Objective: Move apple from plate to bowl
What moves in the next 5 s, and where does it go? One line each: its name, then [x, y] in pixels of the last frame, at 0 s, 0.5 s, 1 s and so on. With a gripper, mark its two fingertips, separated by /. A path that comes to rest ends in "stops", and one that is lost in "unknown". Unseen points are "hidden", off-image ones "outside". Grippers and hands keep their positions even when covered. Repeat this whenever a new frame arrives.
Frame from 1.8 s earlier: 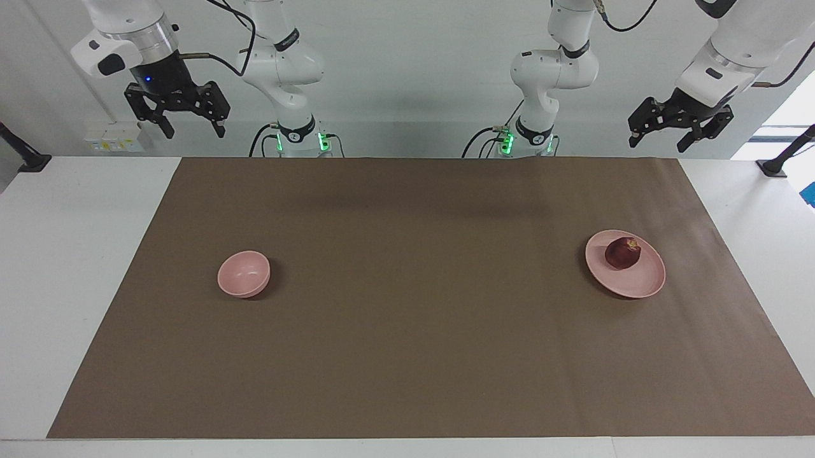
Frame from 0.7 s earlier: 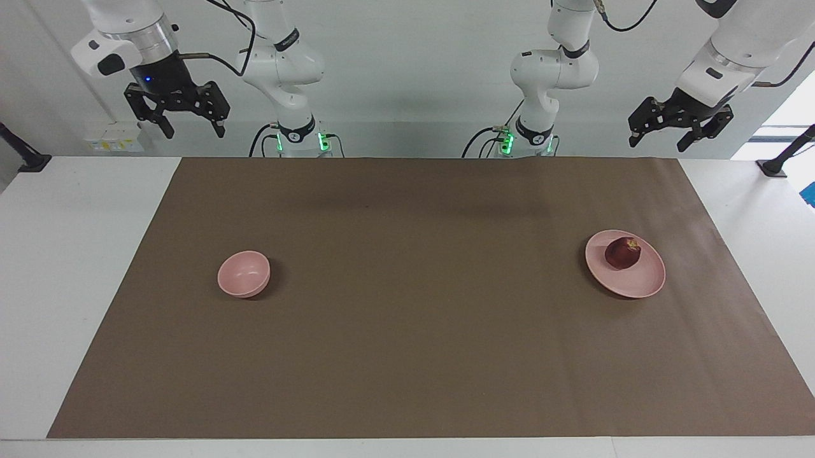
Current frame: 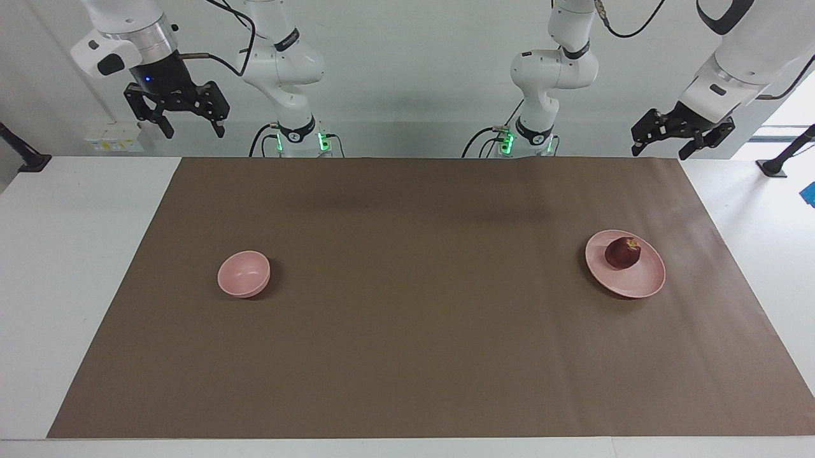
dark red apple: [623, 253] [623, 253] [623, 253] [623, 253] [623, 253] [623, 253] [624, 253] [611, 249] [599, 246] [583, 247] [539, 244]
robot's left gripper: [638, 151]/[682, 155] [642, 173]/[685, 175] [638, 203]/[678, 204] [633, 233]/[670, 234] [616, 250]/[650, 251] [609, 250]/[642, 251] [610, 251]/[636, 252] [610, 248]/[636, 248] [586, 242]/[612, 242] [555, 245]/[581, 246] [506, 239]/[529, 236]
robot's right gripper: [172, 135]/[220, 134] [172, 135]/[220, 135] [173, 135]/[220, 135] [172, 135]/[219, 135] [172, 135]/[219, 135] [172, 135]/[219, 135] [172, 135]/[219, 135] [172, 135]/[219, 135] [172, 135]/[219, 135] [187, 137]/[233, 135] [240, 171]/[278, 161]

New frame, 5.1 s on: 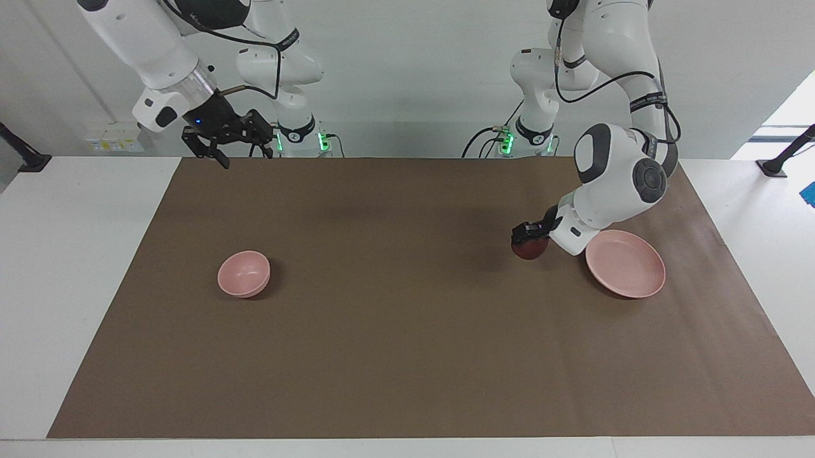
dark red apple: [530, 243] [475, 220] [453, 207] [418, 184] [385, 166] [361, 158] [341, 153] [330, 147] stops
robot's left gripper: [492, 236]/[515, 232] [455, 218]/[475, 210] [434, 204]/[451, 194] [405, 187]/[420, 171] [373, 173]/[385, 153] [343, 167]/[353, 144] [325, 159]/[335, 136] [319, 153]/[329, 130] [320, 155]/[332, 127] [330, 165]/[342, 137] [375, 188]/[391, 162]
robot's right gripper: [253, 179]/[289, 165] [280, 184]/[306, 162] [297, 186]/[312, 158] [318, 179]/[327, 148] [329, 174]/[338, 145] [333, 170]/[339, 142] [334, 166]/[340, 139] [336, 163]/[341, 140] [338, 160]/[343, 141] [337, 160]/[342, 141] [321, 167]/[329, 149]

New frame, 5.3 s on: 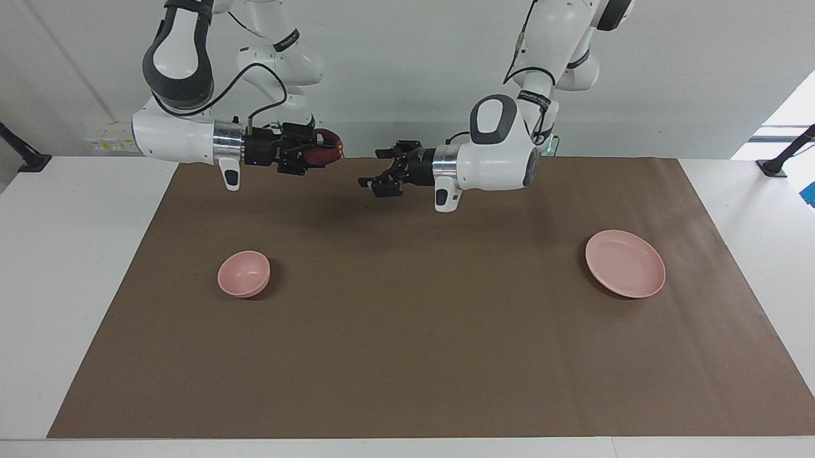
dark red apple: [323, 146] [266, 207] [259, 243] [245, 271] [245, 270] [243, 270] stops
robot's left gripper: [401, 198]/[418, 173] [449, 218]/[470, 197] [497, 210]/[525, 196] [538, 207]/[570, 198] [572, 225]/[603, 215] [575, 226]/[607, 216] [584, 230]/[619, 225] [600, 212]/[641, 211] [612, 187]/[655, 186] [613, 174]/[656, 173] [615, 173]/[658, 172]
robot's right gripper: [302, 179]/[313, 163] [258, 226]/[282, 214] [249, 253]/[280, 240] [227, 288]/[257, 272] [228, 284]/[256, 268] [225, 284]/[252, 268] [226, 283]/[252, 268] [224, 283]/[255, 266] [223, 282]/[259, 266] [219, 258]/[261, 251] [196, 195]/[243, 194]

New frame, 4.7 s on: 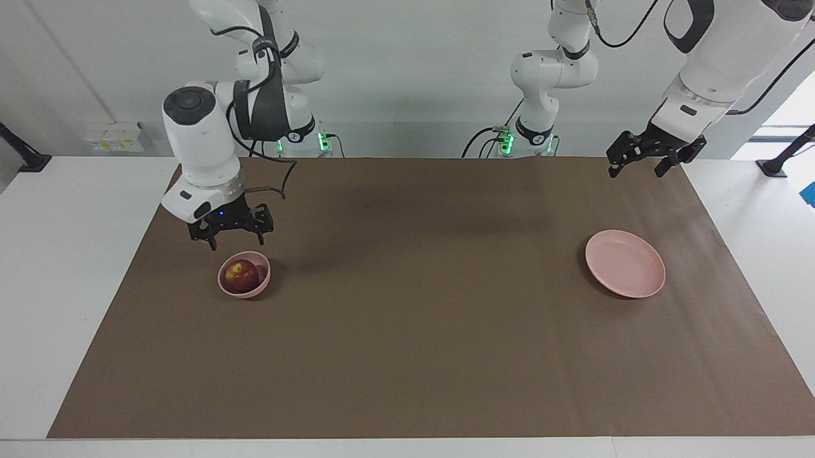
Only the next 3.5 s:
robot's right gripper: [215, 246]/[259, 241] [183, 169]/[231, 169] [178, 129]/[226, 130] [169, 131]/[216, 133] [169, 139]/[217, 139] [182, 136]/[228, 134] stops

